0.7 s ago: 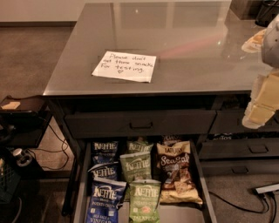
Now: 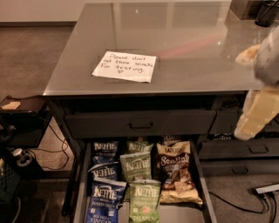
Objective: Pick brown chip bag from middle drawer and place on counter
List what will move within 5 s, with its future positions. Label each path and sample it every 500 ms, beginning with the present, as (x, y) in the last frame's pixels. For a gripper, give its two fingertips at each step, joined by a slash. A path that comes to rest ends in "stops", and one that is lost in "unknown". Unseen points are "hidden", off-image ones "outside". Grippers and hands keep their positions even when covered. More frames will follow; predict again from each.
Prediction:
robot gripper: (236, 61)/(240, 138) (211, 89)/(216, 161) (186, 118)/(192, 183) (181, 128)/(188, 189) (182, 133)/(188, 192) (185, 140)/(194, 195) (185, 146)/(195, 197) (184, 151)/(194, 199) (184, 154)/(191, 202) (184, 157)/(189, 204) (179, 160)/(184, 205)

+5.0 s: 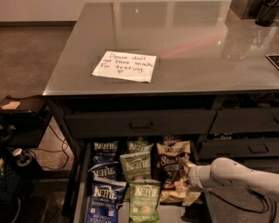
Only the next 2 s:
robot gripper: (179, 160)/(184, 205) (176, 160)/(180, 205) (173, 162)/(176, 202) (170, 164)/(173, 198) (169, 166)/(172, 193)

